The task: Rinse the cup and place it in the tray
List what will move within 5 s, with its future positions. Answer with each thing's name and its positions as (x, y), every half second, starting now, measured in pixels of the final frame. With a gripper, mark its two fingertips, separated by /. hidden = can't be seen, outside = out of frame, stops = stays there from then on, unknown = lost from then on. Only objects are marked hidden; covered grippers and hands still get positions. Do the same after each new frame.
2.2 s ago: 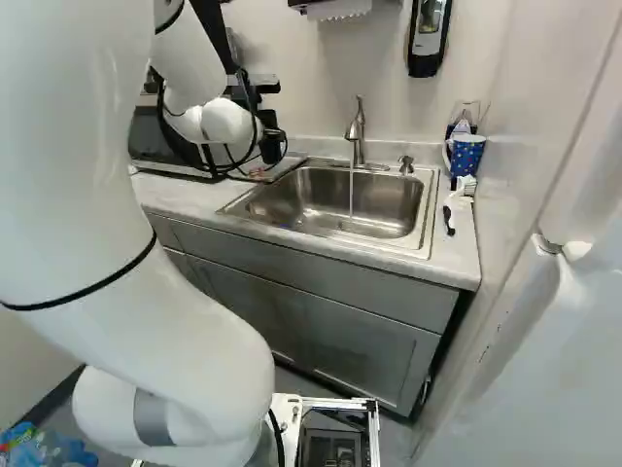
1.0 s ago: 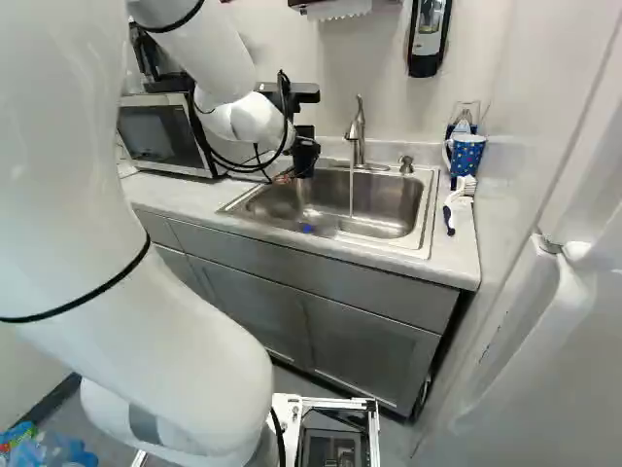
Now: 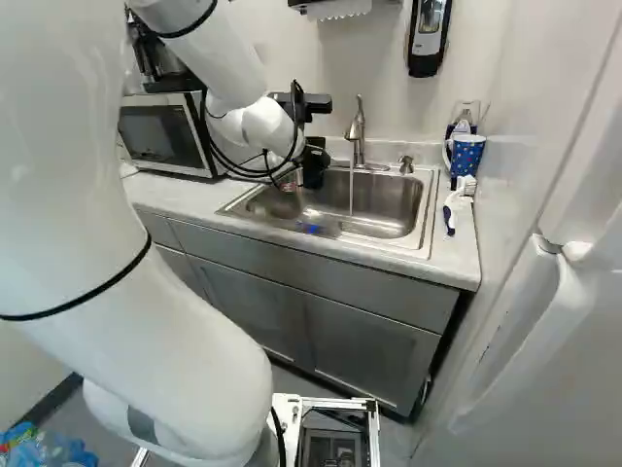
dark plastic cup: (313, 162) (315, 169) (316, 172) (319, 174) (324, 174) (336, 176) (345, 178) stops
black robot gripper: (303, 158)/(326, 160) (305, 164)/(327, 166) (306, 168)/(328, 170) (309, 170)/(331, 172) (314, 171)/(336, 174) (327, 174)/(349, 177) (335, 176)/(358, 179) stops

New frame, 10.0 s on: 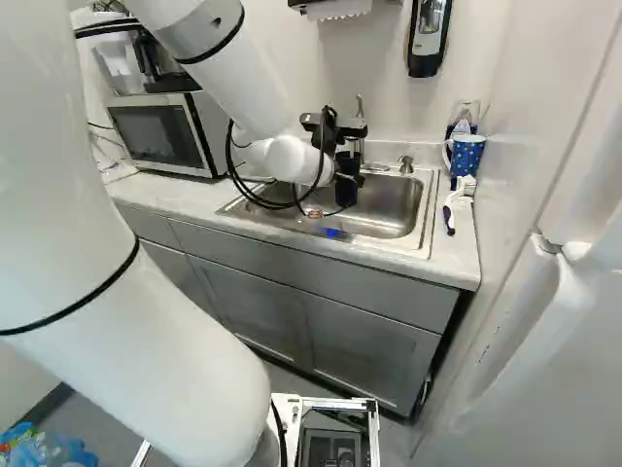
dark plastic cup: (347, 178) (347, 178) (339, 177) (324, 177) (310, 174) (304, 162) (299, 149) (296, 142) stops
black robot gripper: (336, 176)/(360, 179) (336, 176)/(360, 179) (328, 176)/(351, 178) (313, 174)/(336, 177) (299, 171)/(323, 174) (293, 160)/(318, 162) (289, 147)/(313, 149) (286, 140)/(310, 142) (287, 138)/(310, 145) (289, 135)/(308, 149) (292, 131)/(305, 153)

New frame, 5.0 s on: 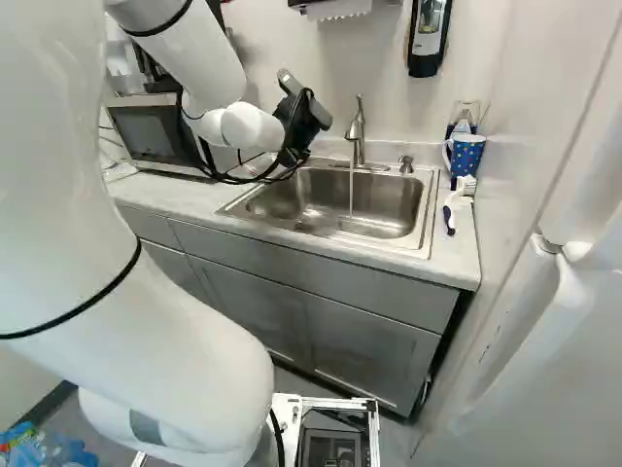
black robot gripper: (292, 131)/(305, 153) (294, 128)/(301, 155) (296, 128)/(298, 155) stops

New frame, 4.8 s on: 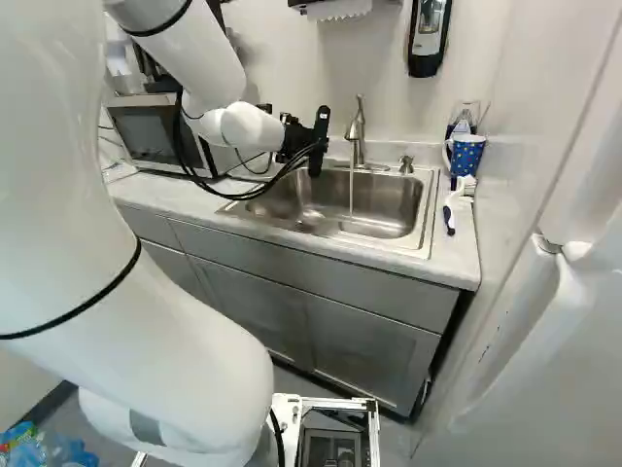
dark plastic cup: (300, 140) (300, 140) (299, 139) (298, 140) (298, 141) (298, 141) (297, 141) (296, 141) (296, 141) (289, 132) (276, 128)
black robot gripper: (299, 126)/(294, 155) (297, 127)/(297, 155) (295, 127)/(300, 155) (293, 129)/(303, 154) (291, 132)/(306, 152) (288, 136)/(309, 148) (286, 139)/(310, 144) (286, 139)/(310, 141) (286, 139)/(310, 141) (278, 130)/(302, 132) (266, 126)/(290, 128)

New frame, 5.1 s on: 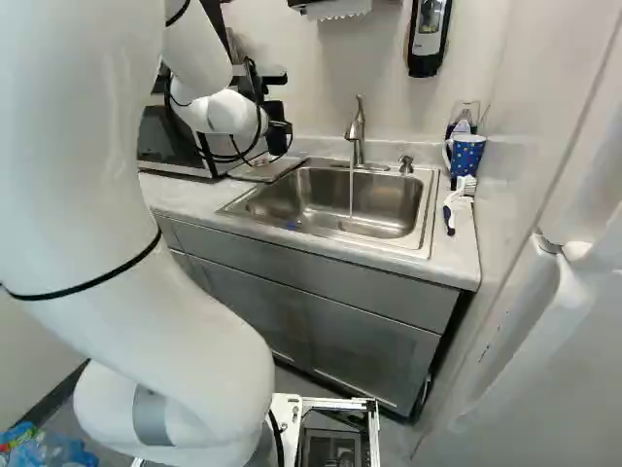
dark plastic cup: (274, 127) (261, 127) (252, 130) (251, 139) (252, 147) (252, 149) stops
black robot gripper: (264, 125)/(288, 127) (251, 125)/(274, 127) (242, 128)/(265, 130) (241, 137)/(264, 139) (241, 142)/(266, 144) (237, 139)/(270, 141) (234, 136)/(273, 138) (231, 129)/(273, 132) (229, 118)/(271, 121) (228, 107)/(271, 110) (236, 98)/(279, 101)

